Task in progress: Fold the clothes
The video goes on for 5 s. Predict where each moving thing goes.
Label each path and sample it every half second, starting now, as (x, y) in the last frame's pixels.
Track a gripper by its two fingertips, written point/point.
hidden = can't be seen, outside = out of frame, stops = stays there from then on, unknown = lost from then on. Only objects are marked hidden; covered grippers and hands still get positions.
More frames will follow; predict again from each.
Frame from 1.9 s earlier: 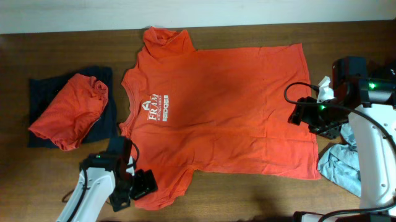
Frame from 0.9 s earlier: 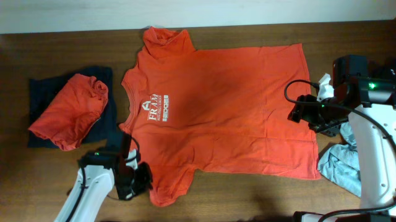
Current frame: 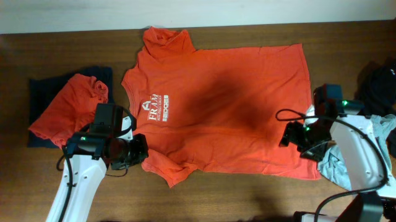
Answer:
orange-red T-shirt with white logo: (217, 111) (217, 111) (217, 111) (217, 111) (217, 111) (217, 111) (218, 108) (219, 100) (217, 94) stops
robot's left gripper: (145, 154)/(145, 154) (144, 154)/(144, 154) (144, 154)/(144, 154) (144, 153)/(144, 153) (145, 153)/(145, 153) (145, 152)/(145, 152) (143, 142)/(143, 142) (137, 121)/(137, 121) (135, 109)/(135, 109) (129, 105)/(144, 102) (139, 107)/(143, 106)
robot's right gripper: (280, 146)/(300, 156) (279, 164)/(297, 177) (289, 170)/(303, 185) (289, 163)/(306, 182) (296, 170)/(304, 179) (303, 177)/(303, 177) (308, 165)/(308, 166) (303, 142)/(303, 142) (303, 118)/(303, 118) (289, 101)/(300, 109) (291, 121)/(292, 122)

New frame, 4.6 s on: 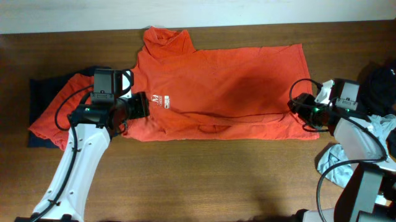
robot's left gripper: (127, 105)/(146, 102) (145, 109)/(146, 109) (153, 113)/(153, 113) (152, 113)/(154, 113) (149, 113)/(156, 114) (149, 113)/(156, 114) (148, 113)/(157, 114) (161, 121)/(173, 127) (161, 124)/(170, 130) stops
robot's right gripper: (288, 104)/(298, 113) (293, 123)/(293, 123) (293, 110)/(293, 110) (291, 97)/(291, 97) (251, 119)/(251, 119) (240, 121)/(241, 121) (241, 108)/(241, 107) (236, 109)/(246, 107) (239, 115)/(249, 113) stops

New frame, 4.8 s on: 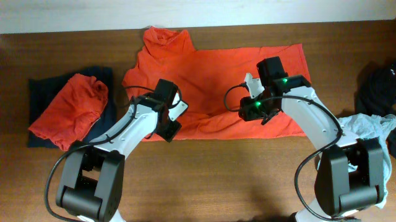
robot's left gripper: (160, 124)/(173, 133) (168, 131)/(168, 131) (169, 116)/(169, 116) (172, 99)/(172, 99) (174, 91)/(174, 91) (178, 83)/(181, 85) (159, 89)/(177, 101) (157, 103)/(157, 103) (133, 107)/(133, 107) (140, 103)/(140, 103) (147, 98)/(148, 98)
robot's right gripper: (240, 115)/(250, 114) (240, 115)/(250, 114) (240, 115)/(250, 114) (240, 115)/(250, 113) (240, 115)/(250, 113) (240, 115)/(250, 114) (240, 116)/(250, 115) (240, 115)/(249, 114) (239, 115)/(248, 114) (209, 94)/(211, 94) (182, 100)/(182, 100)

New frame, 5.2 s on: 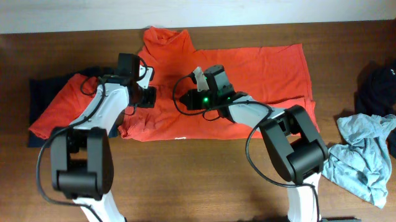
robot's left gripper: (148, 101)/(149, 101) (150, 107)/(150, 107) (149, 111)/(149, 111) (146, 110)/(147, 110) (124, 103)/(130, 103) (135, 95)/(136, 95) (142, 104)/(142, 104) (142, 104)/(143, 104) (142, 107)/(143, 107) (135, 95)/(143, 96) (144, 126)/(149, 126)
robot's right gripper: (181, 99)/(181, 99) (177, 100)/(177, 100) (196, 84)/(196, 84) (195, 87)/(195, 87) (240, 79)/(242, 79) (281, 115)/(282, 116) (294, 133)/(294, 133) (305, 136)/(305, 136) (308, 136)/(308, 136) (300, 123)/(301, 123) (295, 124)/(295, 124)

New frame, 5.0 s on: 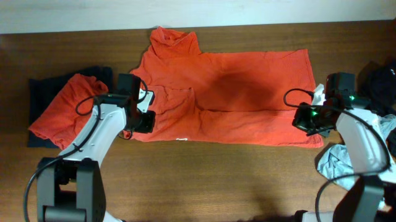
robot's left gripper: (144, 126)/(149, 126) (138, 119)/(146, 120) (132, 129)/(144, 130) (135, 126)/(135, 126) (119, 121)/(119, 121) (112, 121)/(126, 120) (126, 127)/(126, 127) (122, 117)/(122, 117) (113, 119)/(127, 119) (134, 121)/(134, 121) (134, 127)/(134, 127)
robot's right gripper: (295, 124)/(295, 124) (272, 132)/(273, 132) stops

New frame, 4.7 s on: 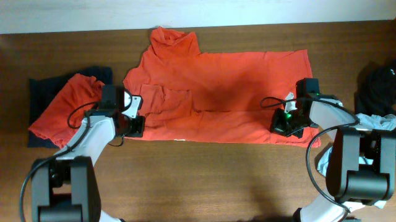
orange-red T-shirt with white logo: (218, 96) (218, 95) (217, 95) (217, 95) (217, 95) (217, 96) (219, 106) (218, 115) (216, 117) stops
robot's left gripper: (138, 128)/(138, 128) (130, 127)/(130, 127) (117, 125)/(119, 125) (115, 113)/(128, 112) (134, 120)/(139, 120) (138, 129)/(138, 129) (138, 142)/(138, 142) (136, 151)/(136, 151) (134, 158)/(134, 158) (119, 104)/(136, 102) (129, 56)/(144, 56)
robot's right gripper: (271, 131)/(272, 131) (271, 130)/(271, 130) (271, 130)/(271, 130) (271, 129)/(273, 130) (278, 128)/(280, 129) (277, 134)/(277, 134) (276, 154)/(276, 154) (288, 168)/(288, 168) (292, 161)/(293, 161) (285, 127)/(287, 127) (278, 92)/(292, 96)

